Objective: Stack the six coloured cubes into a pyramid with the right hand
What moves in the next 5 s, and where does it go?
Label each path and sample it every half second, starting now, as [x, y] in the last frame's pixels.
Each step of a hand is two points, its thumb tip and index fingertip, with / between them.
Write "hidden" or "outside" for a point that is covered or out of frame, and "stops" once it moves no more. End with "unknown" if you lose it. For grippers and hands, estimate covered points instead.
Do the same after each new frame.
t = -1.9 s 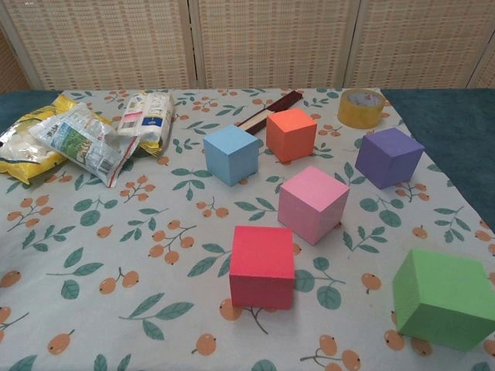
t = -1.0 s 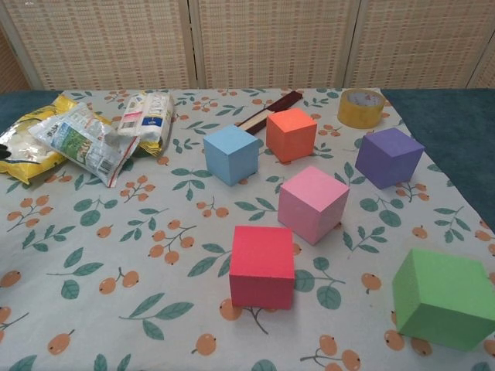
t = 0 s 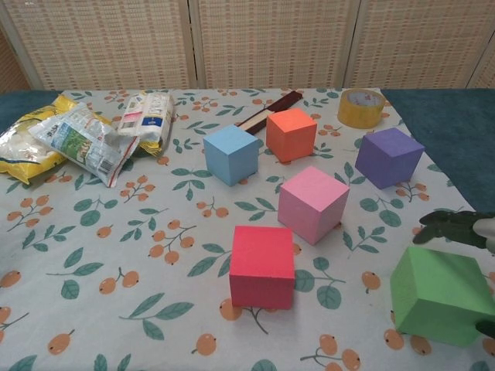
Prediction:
green cube: [443, 295] [441, 281] [459, 169] [402, 152] [403, 196] [378, 259] [346, 264] [330, 261] [325, 265] stops
right robot hand: [477, 326]/[415, 240] [480, 311]/[427, 239] [493, 189]/[450, 134] [432, 169]/[386, 122] [436, 215]/[384, 164] [410, 281]/[361, 221] [376, 287]/[333, 224] [357, 284]/[314, 223] [350, 288]/[309, 227] [353, 288]/[312, 229] [379, 278]/[320, 192]

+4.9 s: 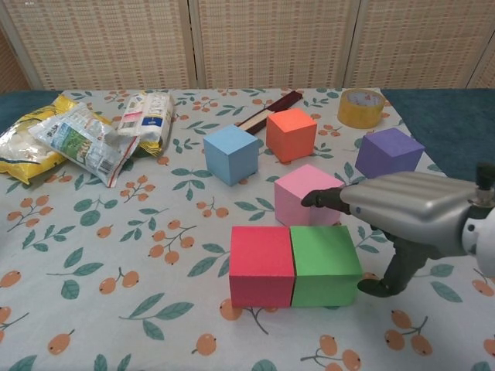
pink cube: [309, 202] [311, 203] [311, 203] [311, 203] [311, 203] [324, 191] [392, 199] [426, 230] [410, 248] [393, 247] [391, 253]
left robot hand: outside [0, 185]/[12, 122] [50, 183]/[75, 120] [65, 177]/[97, 115] [36, 171]/[66, 109] [17, 177]/[50, 114] outside outside outside outside outside
right robot hand: [360, 286]/[302, 202] [455, 247]/[391, 151] [480, 218]/[433, 137] [444, 200]/[394, 136] [350, 209]/[285, 158] [343, 206]/[297, 159] [411, 217]/[367, 164] [445, 252]/[398, 191] [426, 270]/[385, 210] [405, 268]/[369, 210] [400, 275]/[364, 216]

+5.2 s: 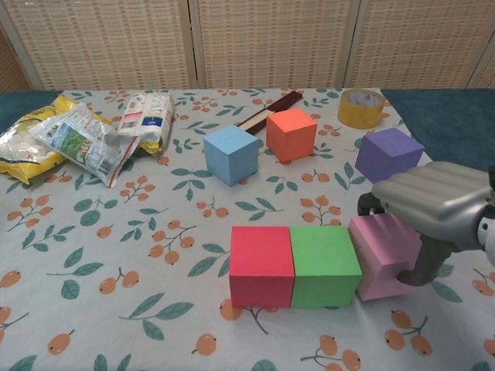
right robot hand: [399, 277]/[363, 217] [396, 282]/[360, 222] [396, 284]/[353, 224] [412, 285]/[354, 204] [442, 272]/[379, 189] [493, 301]/[459, 269] [493, 317]/[444, 271] [493, 325]/[428, 276] [493, 332]/[422, 283] [493, 328]/[442, 278] [468, 229]/[431, 161]

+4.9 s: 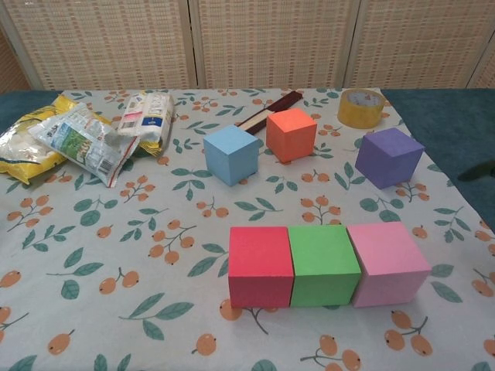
light blue cube: [231, 154] [231, 154] [231, 154] [231, 154] [234, 153] [239, 143] [242, 125] [315, 138] [312, 193] [294, 206] [290, 212]
right robot hand: [493, 247]/[459, 178] [360, 158]/[317, 96] [268, 153]/[230, 103] [245, 162]/[216, 123] [243, 164]/[218, 129] [249, 153]/[227, 117] [253, 135]/[231, 93] [329, 148]/[303, 99] [325, 205]/[302, 149] [305, 220]/[280, 161] [301, 226]/[275, 165]

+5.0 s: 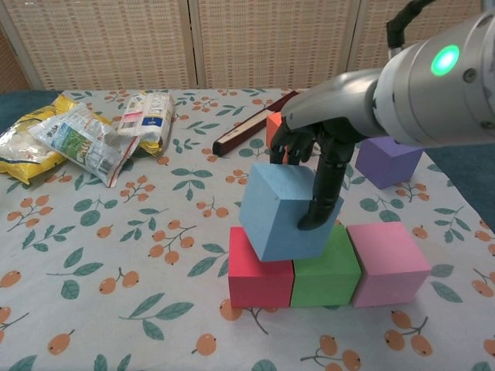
light blue cube: [290, 212] [302, 215] [309, 225] [311, 228] [305, 225] stops
right robot hand: [301, 226]/[275, 165] [313, 228]/[286, 169] [320, 239]/[291, 179] [323, 242]/[292, 183] [318, 239]/[286, 177] [317, 235]/[274, 166] [324, 234]/[273, 163] [378, 204]/[310, 137] [460, 234]/[373, 173] [473, 274]/[381, 208] [448, 283]/[359, 209]

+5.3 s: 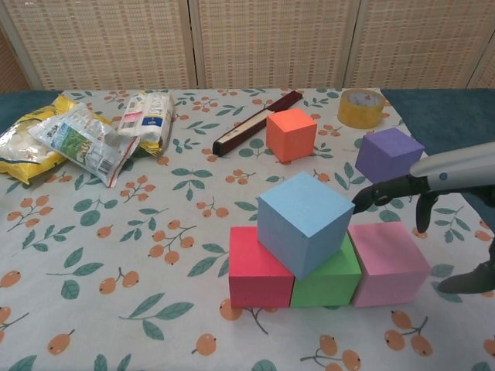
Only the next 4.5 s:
light blue cube: [305, 223] [306, 226] [305, 227] [303, 230] stops
purple cube: [389, 158] [389, 158] [389, 158] [389, 158] [389, 158] [389, 158] [389, 158] [389, 158] [389, 159] [392, 148]
right robot hand: [439, 288]/[353, 211] [446, 308]/[351, 226] [450, 316]/[349, 234] [447, 325]/[345, 240] [447, 325]/[347, 239] [489, 295]/[380, 208] [476, 182]/[405, 121] [439, 167]/[392, 114] [412, 168]/[383, 126] [405, 157]/[383, 119]

